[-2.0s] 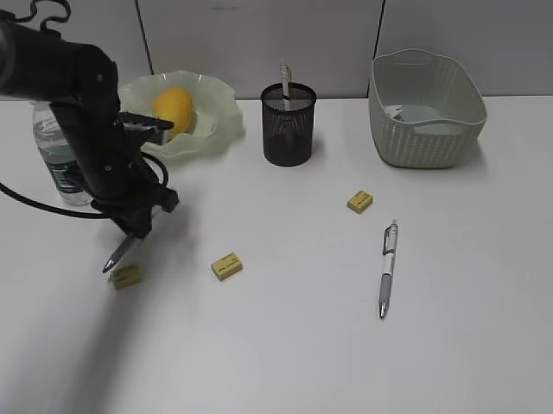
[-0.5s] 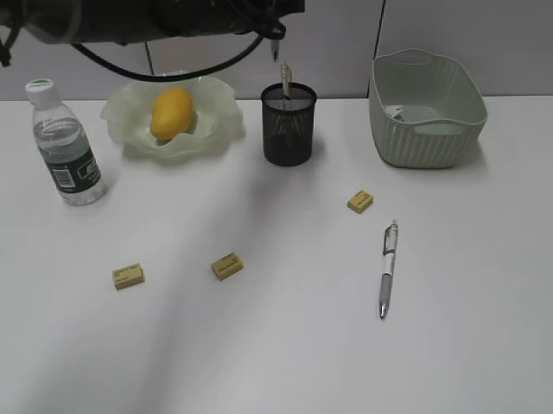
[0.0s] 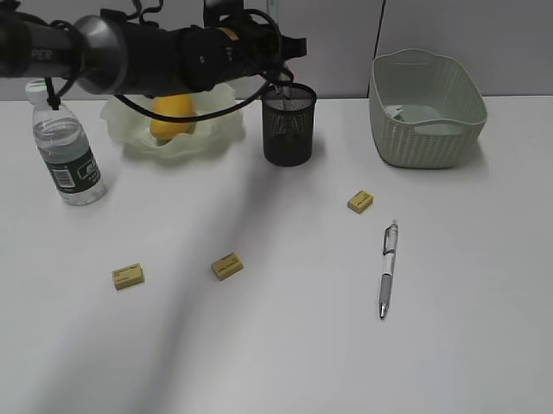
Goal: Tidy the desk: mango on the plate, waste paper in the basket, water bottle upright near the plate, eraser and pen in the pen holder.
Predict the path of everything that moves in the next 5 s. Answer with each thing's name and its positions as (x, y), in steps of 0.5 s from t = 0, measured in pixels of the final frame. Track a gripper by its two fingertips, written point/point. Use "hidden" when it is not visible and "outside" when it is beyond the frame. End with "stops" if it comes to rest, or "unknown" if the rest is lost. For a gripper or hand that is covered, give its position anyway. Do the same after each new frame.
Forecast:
blue and white pen: (276, 49) (283, 84) (292, 110) stops
robot's left gripper: (276, 48)/(282, 47) (271, 69)/(292, 67) (271, 42)/(298, 41) (244, 93)/(274, 100) (168, 129)/(208, 147) (135, 103)/(180, 120) (13, 189)/(57, 215) outside outside stops

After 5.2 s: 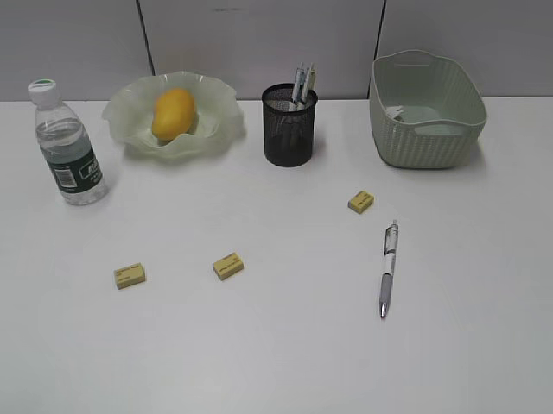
grey and white pen: (388, 268) (388, 268) (388, 268) (388, 268) (388, 268) (389, 269) (392, 269) (391, 227) (363, 87) (330, 19) (305, 21)
robot's right gripper: outside outside (417, 261)/(473, 257) (380, 242)/(428, 248) (381, 262)/(418, 267) (383, 261)/(401, 264) (387, 262)/(397, 263) (388, 220)/(398, 221) (361, 60)/(371, 62) outside outside

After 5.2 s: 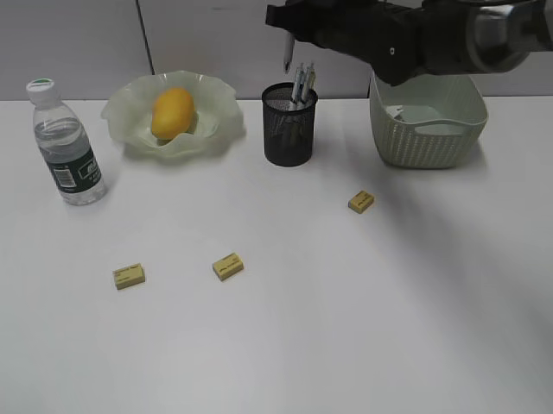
grey and white pen: (293, 22) (290, 59) (286, 96) (285, 110) stops
robot's right gripper: (291, 12)/(299, 13) (287, 53)/(296, 53) (282, 59)/(313, 60) (334, 107)/(369, 101) (376, 144)/(411, 131) (415, 187)/(454, 175) (488, 233)/(543, 210) outside outside outside outside

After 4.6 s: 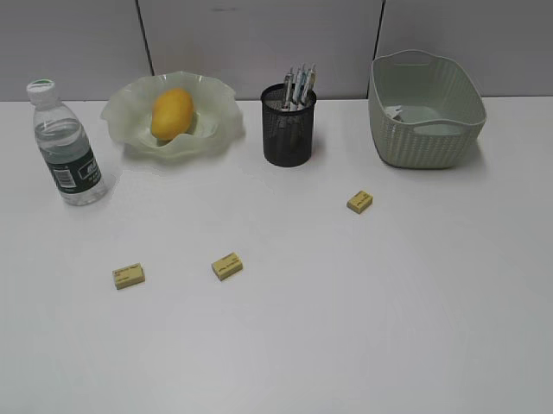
robot's left gripper: outside outside outside outside (57, 218)/(91, 239) (72, 243)/(100, 266) (98, 248)/(122, 271) (110, 260)/(130, 285) (118, 265)/(134, 284) (122, 270)/(135, 286) (126, 278)/(134, 290)

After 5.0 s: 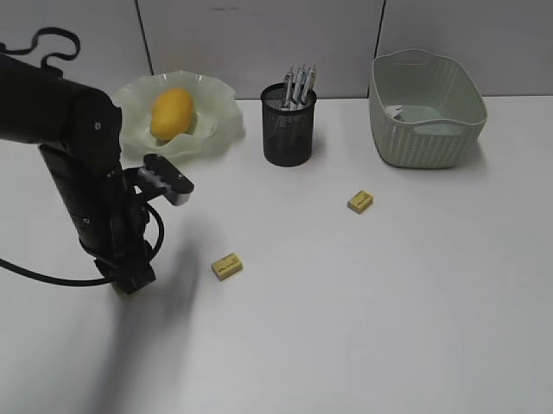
yellow eraser: (128, 284) (160, 147) (216, 61) hidden hidden hidden hidden hidden hidden hidden hidden
robot's left gripper: (125, 277)/(133, 288) (161, 134)/(172, 144) (221, 1)/(235, 5) (266, 49)/(279, 49) (285, 66)/(297, 64) (282, 78)/(297, 77) (280, 76)/(300, 74) (274, 54)/(306, 59) (186, 105)/(216, 121) (138, 88)/(174, 103) (9, 210)/(46, 234)

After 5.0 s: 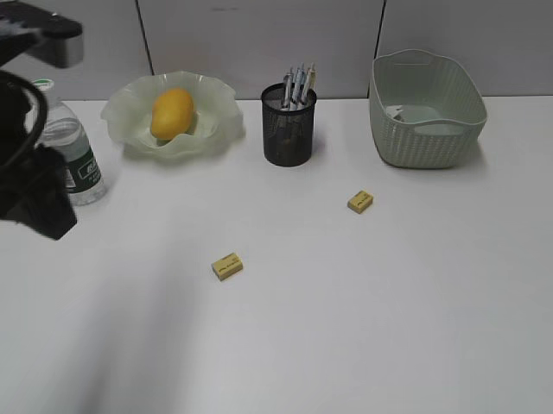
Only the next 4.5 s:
robot's left gripper: (20, 200)/(58, 223) outside outside stops
robot's right gripper: outside outside outside outside outside outside (462, 249)/(518, 232) (371, 196)/(421, 197) (355, 162)/(398, 171) (345, 202)/(384, 213)

